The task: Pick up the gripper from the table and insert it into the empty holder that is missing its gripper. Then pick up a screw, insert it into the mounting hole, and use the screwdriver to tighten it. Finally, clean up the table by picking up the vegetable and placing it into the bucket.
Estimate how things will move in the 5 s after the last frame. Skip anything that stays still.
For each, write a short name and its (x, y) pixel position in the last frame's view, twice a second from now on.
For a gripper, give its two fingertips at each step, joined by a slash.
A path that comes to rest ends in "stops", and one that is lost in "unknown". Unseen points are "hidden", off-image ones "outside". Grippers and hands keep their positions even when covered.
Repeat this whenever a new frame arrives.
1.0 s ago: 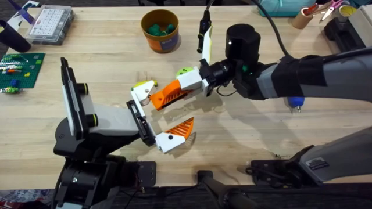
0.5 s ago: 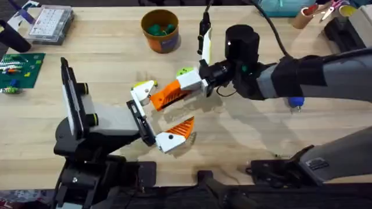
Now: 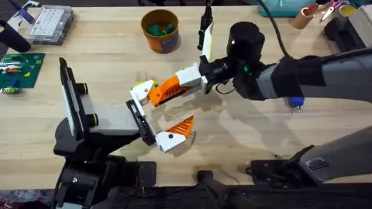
robot's left gripper: (176, 89)/(194, 117) (175, 89)/(193, 116) (173, 87)/(192, 114) (177, 91)/(194, 119) (176, 91)/(193, 118) (176, 90)/(193, 118) (182, 97)/(196, 128) stops
robot's right gripper: (164, 91)/(164, 91) (162, 90)/(162, 90) (160, 89)/(160, 89) (158, 88)/(158, 88) (157, 87)/(157, 87) (154, 83)/(159, 90) (161, 70)/(167, 82) (174, 76)/(176, 88) (177, 85)/(178, 95) (177, 91)/(177, 91) (171, 92)/(171, 92)

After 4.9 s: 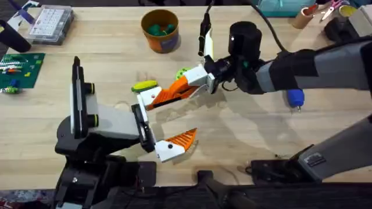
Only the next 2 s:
robot's left gripper: (183, 98)/(197, 129) (181, 96)/(196, 126) (179, 94)/(195, 122) stops
robot's right gripper: (173, 94)/(173, 94) (170, 90)/(170, 90) (167, 89)/(167, 89) (166, 88)/(166, 88) (164, 86)/(165, 88)

